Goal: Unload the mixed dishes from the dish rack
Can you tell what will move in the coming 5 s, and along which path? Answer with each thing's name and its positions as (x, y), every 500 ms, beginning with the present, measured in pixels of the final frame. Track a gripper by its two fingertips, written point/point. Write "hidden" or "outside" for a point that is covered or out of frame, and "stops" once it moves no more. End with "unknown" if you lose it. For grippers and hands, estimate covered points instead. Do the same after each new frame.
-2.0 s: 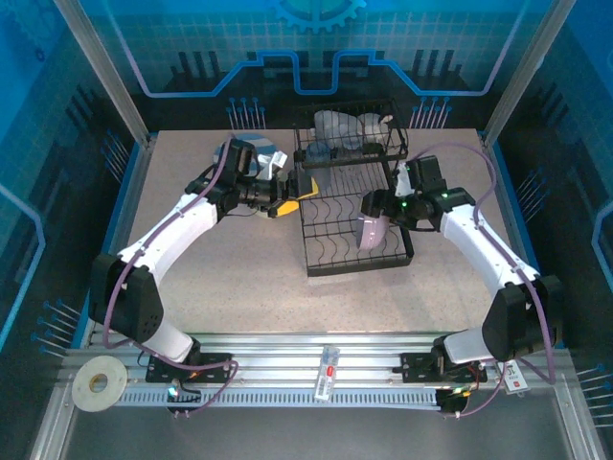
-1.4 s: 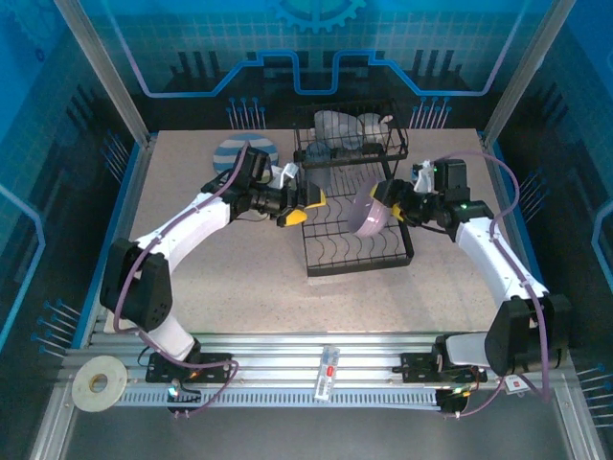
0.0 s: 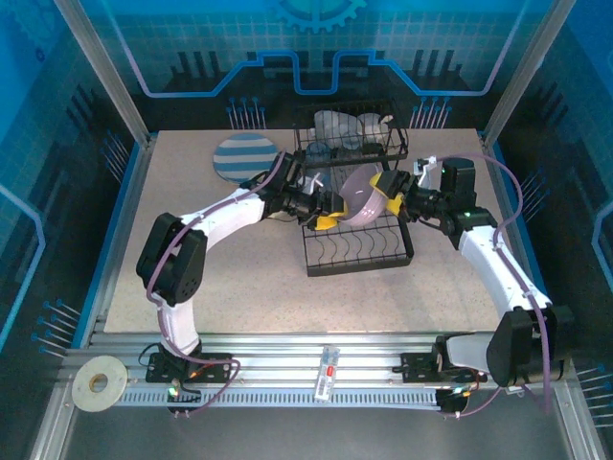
lilac bowl: (364, 195) (362, 195) (363, 200) (360, 211) (341, 200) (283, 182) (255, 179) (262, 177) (267, 180) (268, 184) (269, 185)
robot's left gripper: (336, 223)/(347, 214) (343, 216)/(343, 216) (344, 219)/(344, 218) (339, 227)/(339, 226) (322, 213)/(323, 213) (244, 192)/(244, 191) (231, 205)/(232, 205) (238, 191)/(238, 190) (241, 194)/(242, 194) (245, 198)/(246, 197) (242, 195)/(254, 188)
robot's right gripper: (373, 183)/(381, 198) (372, 186)/(381, 200) (372, 182)/(383, 201) (381, 173)/(395, 189) (391, 167)/(408, 183) (380, 159)/(401, 173) (382, 169)/(408, 175) (390, 199)/(419, 202) (383, 205)/(410, 207) (381, 207)/(407, 210) (381, 209)/(408, 212)

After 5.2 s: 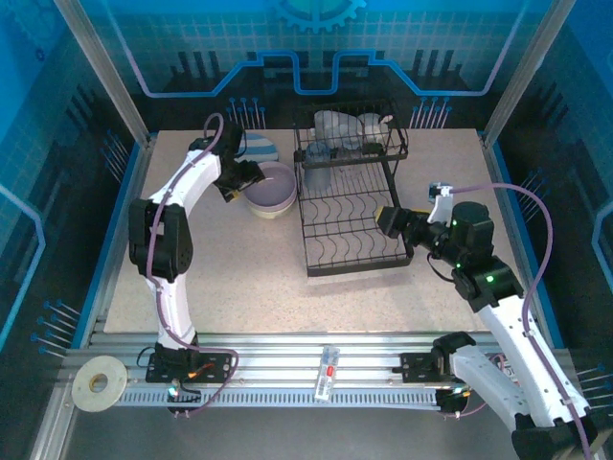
black wire dish rack: (352, 190) (352, 190) (352, 190) (352, 190) (352, 190) (352, 190) (354, 190) (360, 193) (369, 199) (377, 202) (383, 204)
clear drinking glass: (351, 158) (351, 158) (351, 158) (351, 158) (351, 158) (351, 158) (353, 158) (364, 163) (383, 172) (399, 179) (411, 183)
blue translucent cup: (318, 166) (318, 166) (318, 166) (318, 166) (318, 166) (318, 166) (320, 166) (330, 167) (349, 171) (367, 172) (380, 172)
robot's left gripper: (238, 195)/(258, 182) (229, 177)/(256, 158) (263, 225)/(288, 214) (298, 249)/(323, 246) (300, 249)/(320, 248) (304, 252)/(316, 251) (306, 254)/(307, 254) (304, 252)/(305, 252) (305, 247)/(306, 247) (302, 234)/(302, 234) (306, 222)/(307, 223)
robot's right gripper: (381, 209)/(408, 212) (383, 206)/(411, 214) (387, 199)/(414, 213) (395, 198)/(421, 214) (398, 200)/(423, 216) (397, 199)/(423, 214) (414, 179)/(440, 196) (442, 181)/(461, 207) (455, 176)/(471, 204) (476, 170)/(489, 199) (490, 172)/(500, 200)

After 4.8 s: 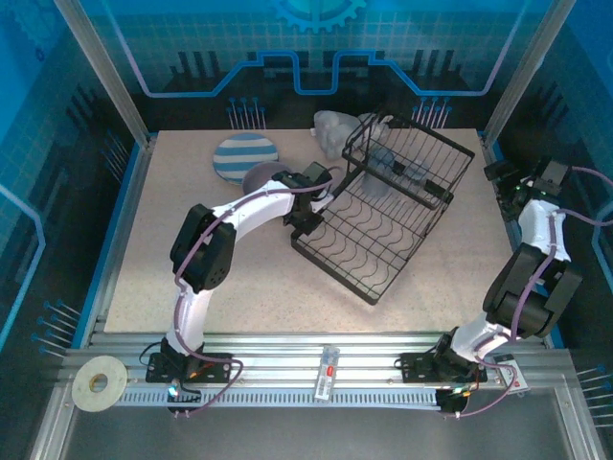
black wire dish rack: (382, 204) (385, 203) (385, 203) (385, 203) (388, 205) (390, 206) (394, 207) (401, 204) (405, 203) (406, 202) (409, 199)
clear drinking glass: (409, 183) (414, 183) (414, 183) (414, 183) (416, 185) (419, 188) (422, 190) (428, 190) stops
blue translucent cup: (378, 172) (383, 172) (383, 172) (383, 172) (385, 174) (387, 176) (390, 177) (398, 176) (402, 175) (404, 174) (408, 172)
robot's left gripper: (304, 225)/(304, 225) (308, 199)/(321, 211) (299, 208)/(328, 221) (322, 246)/(347, 260) (303, 263)/(331, 270) (308, 263)/(338, 268) (311, 260)/(341, 267) (316, 256)/(344, 265) (319, 254)/(347, 263) (319, 250)/(346, 258) (322, 246)/(349, 254)
robot's right gripper: (488, 173)/(499, 201) (488, 170)/(496, 192) (470, 169)/(473, 178) (447, 176)/(448, 180) (444, 185)/(445, 189) (448, 193)/(449, 197) (458, 204)/(458, 208) (467, 208)/(468, 213) (482, 189)/(483, 196) (458, 171)/(458, 177) (439, 177)/(439, 181)

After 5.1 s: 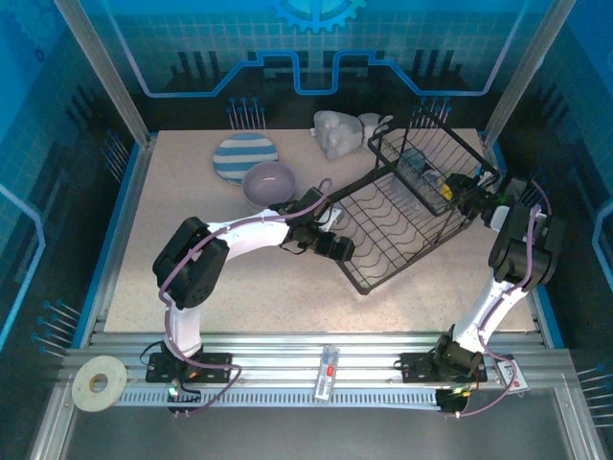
black wire dish rack: (410, 198) (407, 199) (407, 199) (406, 199) (404, 199) (400, 200) (395, 201) stops
clear drinking glass: (428, 190) (418, 196) (418, 196) (416, 197) (413, 198) (408, 200) (404, 202) (400, 204) (394, 208) (377, 211) (351, 202)
robot's left gripper: (322, 246)/(348, 255) (317, 242)/(344, 251) (316, 245)/(342, 256) (321, 220)/(345, 235) (364, 214)/(380, 234) (386, 197)/(401, 219) (394, 193)/(409, 215) (398, 193)/(414, 212) (388, 198)/(403, 212) (368, 205)/(383, 218) (349, 190)/(365, 201)
robot's right gripper: (438, 179)/(438, 184) (432, 182)/(433, 186) (432, 182)/(432, 186) (430, 184)/(430, 188) (421, 187)/(421, 191) (416, 192)/(416, 196) (412, 195)/(413, 199) (411, 197)/(412, 201) (416, 197)/(416, 202) (432, 188)/(432, 195) (458, 186)/(456, 194)

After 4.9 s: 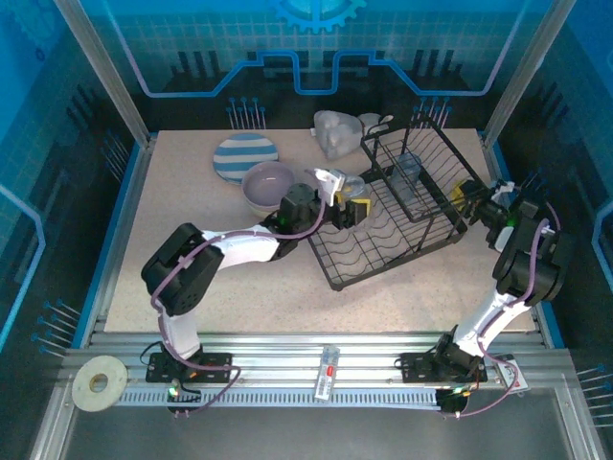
clear drinking glass: (355, 202) (332, 203) (319, 200) (308, 193) (303, 185) (304, 171) (310, 162) (315, 163) (320, 161) (327, 155) (358, 144)
robot's left gripper: (352, 191)/(368, 202) (327, 190)/(345, 199) (309, 184)/(327, 183) (301, 186)/(316, 178) (293, 181)/(304, 167) (303, 172)/(303, 149) (307, 159)/(302, 135) (314, 161)/(308, 137) (319, 164)/(313, 139) (320, 165)/(313, 136) (324, 155)/(314, 123)
robot's right gripper: (453, 184)/(451, 191) (474, 185)/(472, 195) (483, 189)/(485, 206) (500, 169)/(512, 192) (494, 152)/(515, 174) (373, 149)/(414, 133) (334, 179)/(364, 154) (331, 170)/(348, 155) (335, 161)/(341, 157) (341, 159)/(342, 158) (375, 142)/(375, 142)

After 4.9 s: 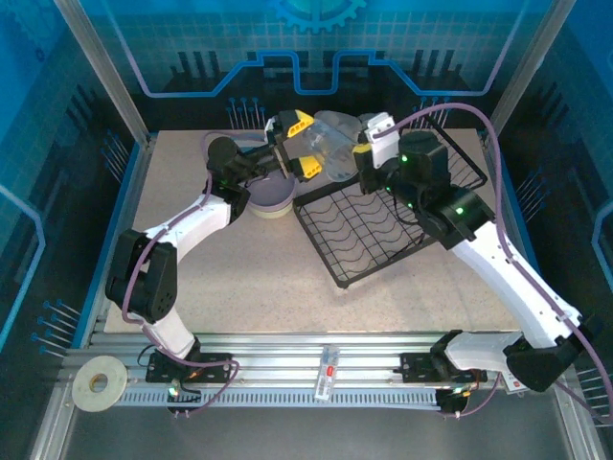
clear drinking glass: (331, 149) (465, 121) (520, 168) (511, 205) (502, 194) (502, 207) (488, 211) (479, 209) (476, 210) (481, 220) (491, 255)
robot's left gripper: (324, 154)/(313, 121) (308, 161)/(311, 142) (295, 185)/(308, 181) (295, 197)/(309, 197) (296, 209)/(313, 206) (300, 219)/(319, 213) (308, 217)/(327, 210) (314, 222)/(335, 215) (317, 225)/(338, 218) (317, 226)/(338, 219) (316, 229)/(337, 224)
robot's right gripper: (359, 149)/(360, 149) (487, 128)/(488, 128) (551, 182)/(552, 183) (522, 217)/(522, 218) (510, 205)/(511, 205) (507, 223)/(507, 224) (498, 224)/(498, 225) (492, 202)/(492, 203) (488, 208)/(488, 208) (498, 232)/(498, 233) (509, 264)/(509, 264)

